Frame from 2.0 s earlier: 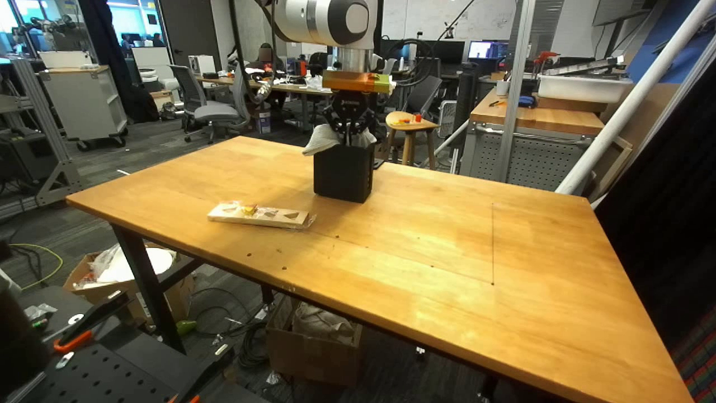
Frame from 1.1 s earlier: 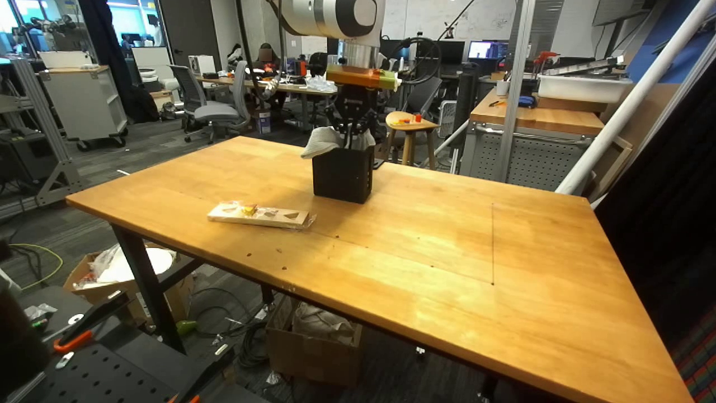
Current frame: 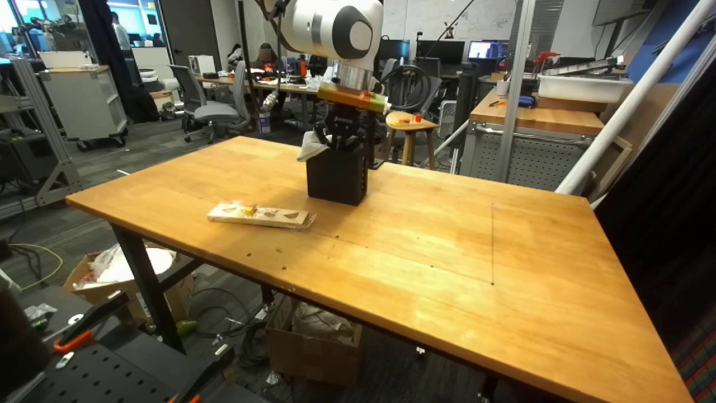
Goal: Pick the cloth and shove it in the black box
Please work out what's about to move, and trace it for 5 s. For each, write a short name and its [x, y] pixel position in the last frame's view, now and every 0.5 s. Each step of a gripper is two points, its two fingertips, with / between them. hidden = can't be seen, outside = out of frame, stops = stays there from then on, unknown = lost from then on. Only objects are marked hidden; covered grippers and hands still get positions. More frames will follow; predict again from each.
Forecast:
gripper: [336, 168]/[334, 167] [337, 168]/[329, 166] [355, 131]/[326, 126] [349, 107]/[313, 104] [333, 115]/[298, 111] [318, 125]/[284, 121] [314, 135]/[281, 131] [316, 138]/[294, 137] [308, 139]/[303, 139] [311, 138]/[306, 138] [323, 138]/[318, 137]

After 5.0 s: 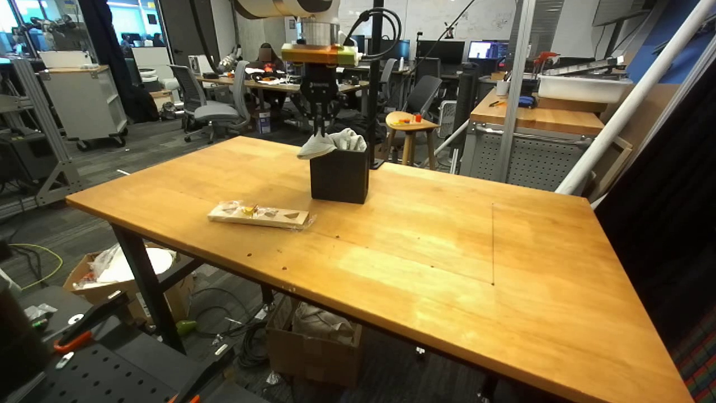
grey cloth: [332, 143] [336, 138] [341, 135] [344, 137] [345, 140] [344, 143] [343, 146] [341, 154] stops
gripper: [323, 138]/[318, 137] [334, 128]/[329, 128] [344, 120]/[339, 120] [353, 125]/[348, 125] [353, 139]/[349, 138] [353, 144]/[348, 144] [349, 150]/[345, 150] [337, 165]/[333, 165] [335, 165]/[331, 164] [345, 138]/[327, 135] [331, 122]/[322, 120]

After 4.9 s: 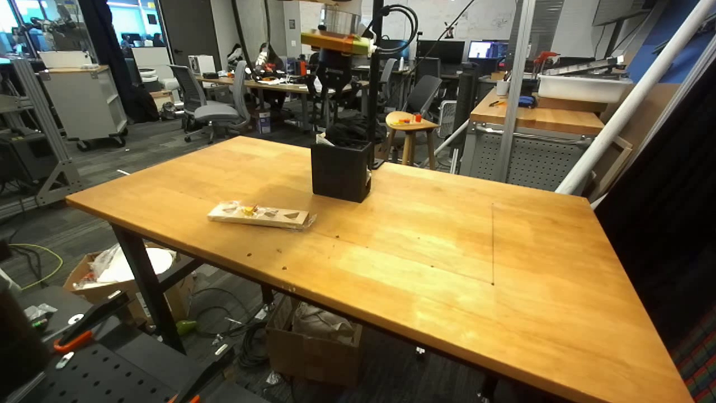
gripper: [337, 123]/[323, 121] [319, 124]/[319, 124] [314, 134]/[314, 134] [313, 140]/[313, 140] [318, 141]/[318, 141] [318, 144]/[318, 144] [325, 142]/[325, 142] [325, 146]/[325, 146] [334, 152]/[334, 152] [341, 163]/[341, 163] [343, 174]/[343, 174]

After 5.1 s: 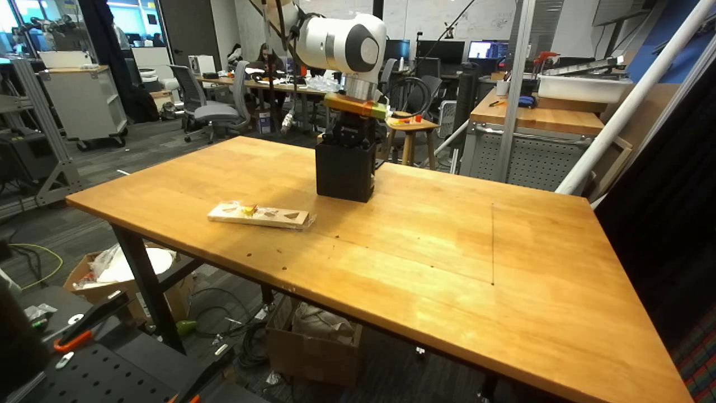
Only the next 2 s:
gripper: [342, 176]/[341, 176] [342, 173]/[342, 173] [353, 134]/[353, 134] [358, 118]/[348, 117] [357, 119]/[347, 118]

